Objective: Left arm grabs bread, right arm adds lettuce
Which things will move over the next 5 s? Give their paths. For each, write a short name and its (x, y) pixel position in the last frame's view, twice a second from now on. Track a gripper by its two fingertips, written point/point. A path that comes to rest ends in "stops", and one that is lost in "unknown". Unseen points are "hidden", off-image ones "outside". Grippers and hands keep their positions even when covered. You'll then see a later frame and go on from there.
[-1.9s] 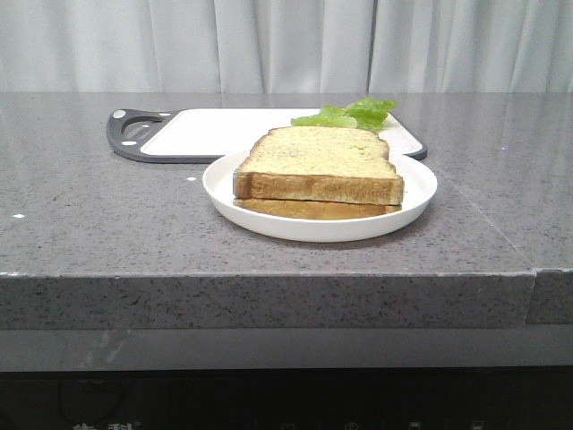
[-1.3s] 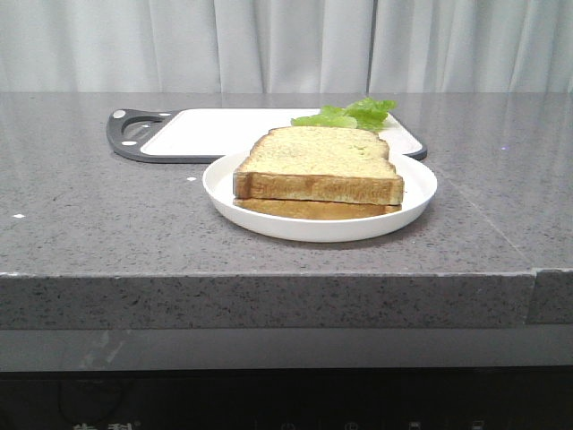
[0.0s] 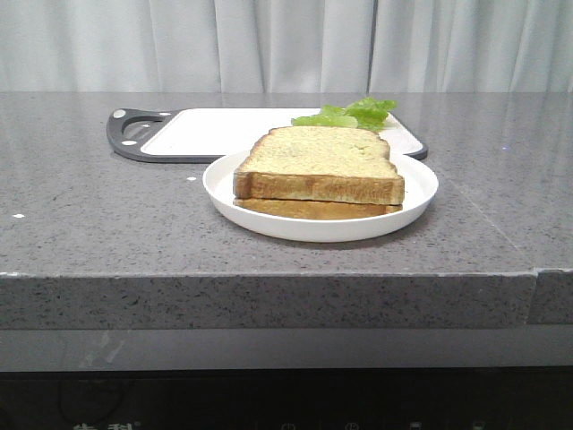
slice of bread: (319, 164) (319, 164) (319, 164) (319, 164) (319, 164) (319, 164) (320, 157) (264, 68) (93, 42) (53, 51) (53, 54)
robot's left gripper: outside outside outside (205, 74)/(254, 58) (256, 146)/(305, 136) (265, 163)/(305, 155) (275, 144)/(280, 143) outside outside outside outside
robot's right gripper: outside outside outside outside outside outside outside outside (542, 35)/outside (393, 59)/(426, 77) (372, 94)/(401, 109)

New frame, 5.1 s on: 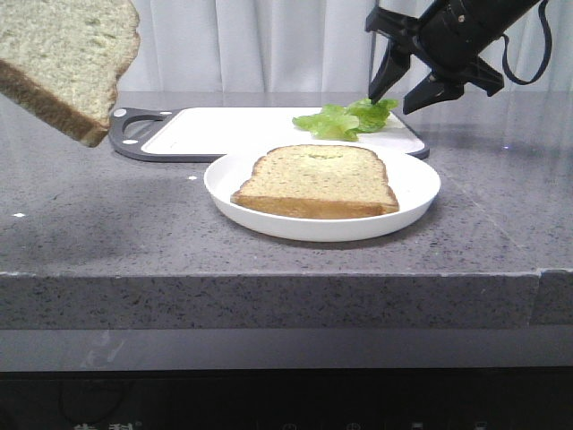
slice of bread: (53, 54) (52, 54) (51, 55) (47, 55) (46, 54) (46, 50) (44, 49) (73, 57) (203, 25) (280, 49) (312, 113)
green lettuce leaf: (346, 119) (339, 118) (333, 116) (344, 38) (323, 42) (299, 123) (292, 158) (292, 161) (292, 161) (291, 163) (289, 165)
robot's left gripper: outside outside outside outside outside outside outside outside outside (260, 2)/outside (273, 73)/(276, 70)
robot's right gripper: (373, 93)/(402, 108) (359, 102)/(387, 115) (361, 99)/(366, 102) outside outside (345, 89)/(349, 95) (337, 105)/(357, 137) (455, 48)/(488, 71) outside outside outside

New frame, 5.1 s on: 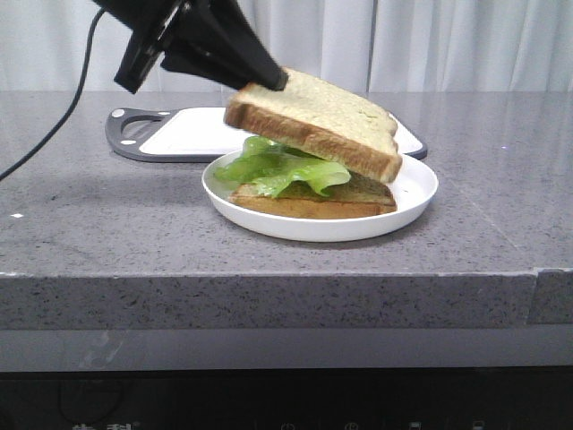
slice of bread: (317, 124) (315, 130) (314, 136) stops
robot's left gripper: (266, 86)/(269, 83) (248, 108)/(269, 88) (178, 53)/(211, 27) outside outside stops

